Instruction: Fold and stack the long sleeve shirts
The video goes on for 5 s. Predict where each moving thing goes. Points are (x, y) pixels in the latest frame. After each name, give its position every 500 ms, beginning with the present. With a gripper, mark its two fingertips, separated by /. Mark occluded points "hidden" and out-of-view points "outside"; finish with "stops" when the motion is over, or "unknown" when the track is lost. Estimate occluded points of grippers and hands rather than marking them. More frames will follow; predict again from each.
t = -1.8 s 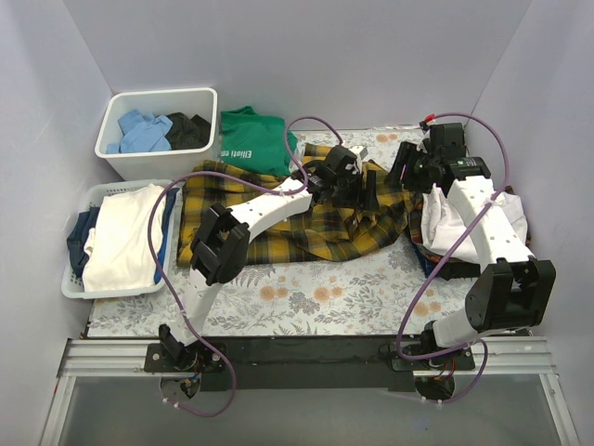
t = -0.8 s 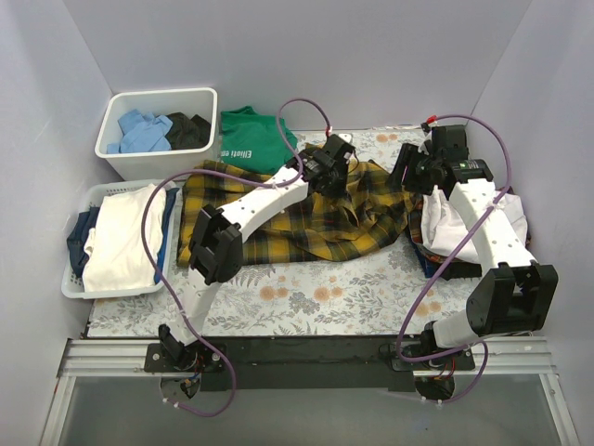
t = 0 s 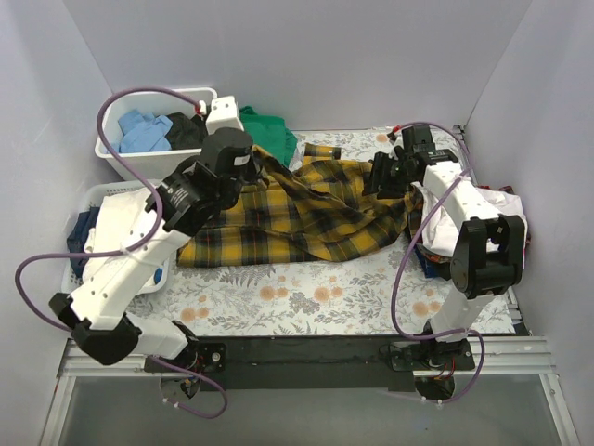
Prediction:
robot's left gripper: (248, 156)/(252, 156) (238, 200)/(241, 200) (235, 198)/(238, 197) (240, 182)/(243, 181) (250, 146)/(253, 145) (252, 160)/(255, 159) (220, 226)/(223, 225) (209, 228)/(212, 227) (208, 198)/(210, 197) (188, 247)/(203, 237) (201, 243)/(223, 229)
robot's right gripper: (363, 193)/(376, 196) (366, 220)/(380, 222) (360, 214)/(374, 218) (368, 216)/(368, 216) (374, 187)/(374, 187) (387, 201)/(387, 201) (383, 207)/(383, 207) (378, 209)/(378, 209) (377, 209)/(377, 209) (380, 210)/(380, 210) (382, 214)/(389, 218)

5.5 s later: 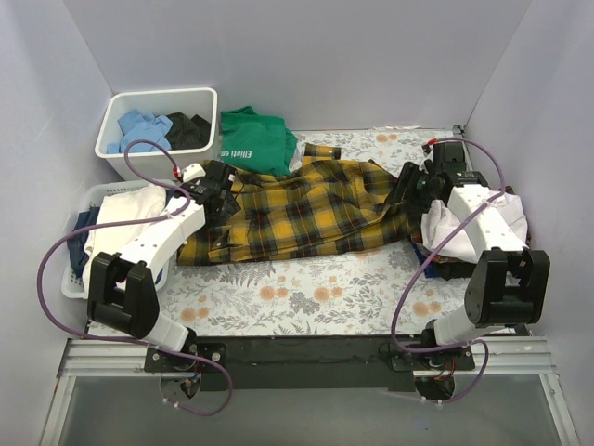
robot's left gripper: (205, 227)/(227, 212) (217, 237)/(237, 226) (220, 243)/(233, 237) (221, 240)/(223, 238) (205, 225)/(210, 223) (197, 222)/(217, 213) (218, 223)/(240, 213) (234, 237)/(257, 228) (220, 233)/(241, 224) (204, 233)/(229, 223) (215, 224)/(238, 214)
robot's right gripper: (387, 200)/(401, 207) (361, 204)/(373, 207) (364, 214)/(375, 217) (365, 214)/(375, 217) (365, 214)/(375, 217) (369, 220)/(379, 223) (381, 223)/(389, 225) (381, 220)/(390, 223) (382, 218)/(390, 221) (385, 214)/(393, 216) (351, 195)/(359, 194)

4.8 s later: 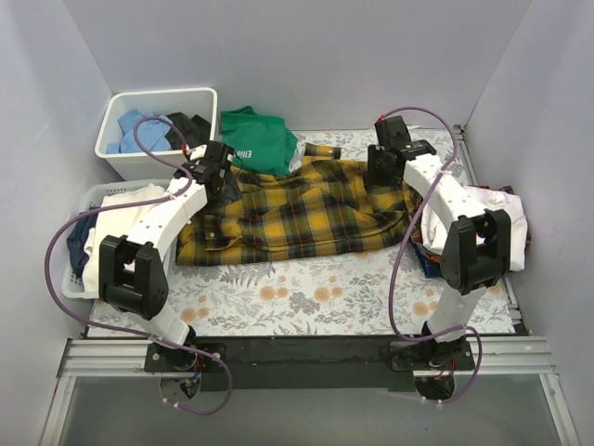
yellow plaid long sleeve shirt: (293, 209) (293, 209) (293, 209) (293, 209) (293, 209) (293, 209) (293, 209) (293, 209) (294, 212) (296, 223) (298, 234)
robot's left gripper: (205, 212)/(231, 201) (212, 245)/(236, 234) (214, 260)/(232, 249) (211, 253)/(228, 242) (211, 249)/(228, 238) (218, 251)/(220, 250) (207, 229)/(209, 228) (193, 240)/(207, 230) (223, 237)/(239, 227) (221, 248)/(239, 239) (211, 259)/(231, 249)
robot's right gripper: (370, 185)/(379, 185) (349, 203)/(358, 203) (347, 204)/(356, 204) (348, 205)/(356, 204) (347, 208)/(356, 207) (348, 208)/(357, 208) (348, 208)/(356, 208) (348, 208)/(356, 208) (354, 212)/(362, 212) (360, 241)/(369, 241) (369, 269)/(378, 269)

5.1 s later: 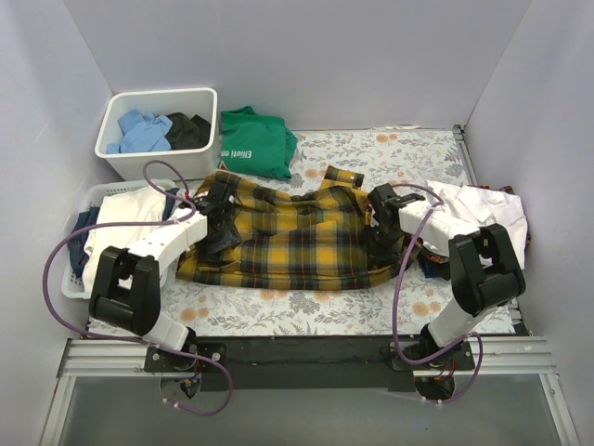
yellow plaid long sleeve shirt: (298, 236) (299, 236) (300, 236) (300, 236) (300, 236) (300, 237) (300, 237) (300, 235) (313, 217) stops
robot's left gripper: (211, 256)/(231, 247) (211, 160)/(235, 150) (216, 180)/(239, 172) (211, 171)/(235, 161) (211, 186)/(235, 176) (218, 189)/(236, 180) (224, 194)/(226, 193) (222, 190)/(224, 189) (220, 184)/(222, 183) (219, 183)/(223, 181) (219, 177)/(223, 175)
robot's right gripper: (369, 268)/(378, 268) (358, 171)/(370, 171) (357, 181)/(368, 181) (357, 182)/(368, 182) (355, 183)/(367, 183) (358, 181)/(377, 183) (351, 205)/(367, 206) (367, 191)/(367, 191) (382, 158)/(385, 159) (370, 167)/(393, 168) (323, 247)/(341, 240)

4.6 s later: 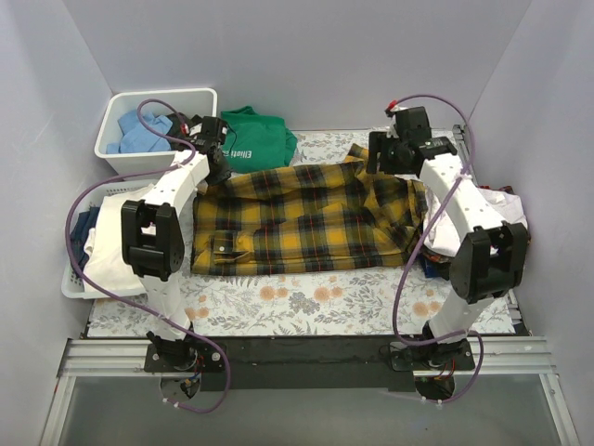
yellow plaid long sleeve shirt: (310, 218) (310, 218) (307, 224) (301, 234) (296, 245) (295, 246) (295, 246) (299, 233) (303, 221) (298, 226) (297, 237)
robot's left gripper: (219, 182)/(222, 180) (219, 177)/(223, 175) (216, 185)/(220, 184) (211, 181)/(215, 179) (212, 181)/(216, 179) (215, 187)/(219, 185) (216, 186)/(219, 184) (217, 176)/(221, 174) (221, 168)/(225, 167) (221, 163)/(224, 161) (210, 172)/(212, 170)
robot's right gripper: (367, 170)/(390, 170) (323, 247)/(341, 240) (302, 260)/(318, 251) (295, 272)/(312, 261) (343, 187)/(363, 187) (350, 185)/(369, 186) (361, 184)/(361, 184) (411, 101)/(411, 101) (409, 39)/(409, 39) (374, 88)/(374, 88) (425, 160)/(425, 160)

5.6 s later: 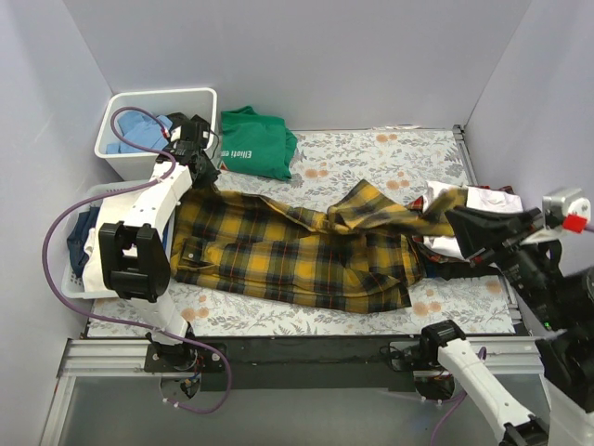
yellow plaid long sleeve shirt: (300, 249) (299, 254) (299, 255) (299, 255) (299, 255) (299, 255) (300, 258) (299, 262) stops
robot's left gripper: (208, 183)/(211, 181) (207, 179)/(211, 177) (211, 185)/(215, 183) (213, 185)/(217, 183) (213, 187)/(217, 185) (213, 190)/(217, 188) (213, 193)/(217, 191) (211, 204)/(215, 202) (209, 205)/(212, 203) (202, 225)/(204, 224) (193, 218)/(203, 214)
robot's right gripper: (447, 205)/(453, 203) (428, 226)/(465, 225) (373, 205)/(397, 205) (363, 203)/(383, 204) (364, 208)/(378, 209) (371, 209)/(371, 209) (379, 240)/(379, 240) (383, 289)/(383, 289) (389, 265)/(403, 268) (373, 233)/(383, 235) (370, 246)/(377, 249)

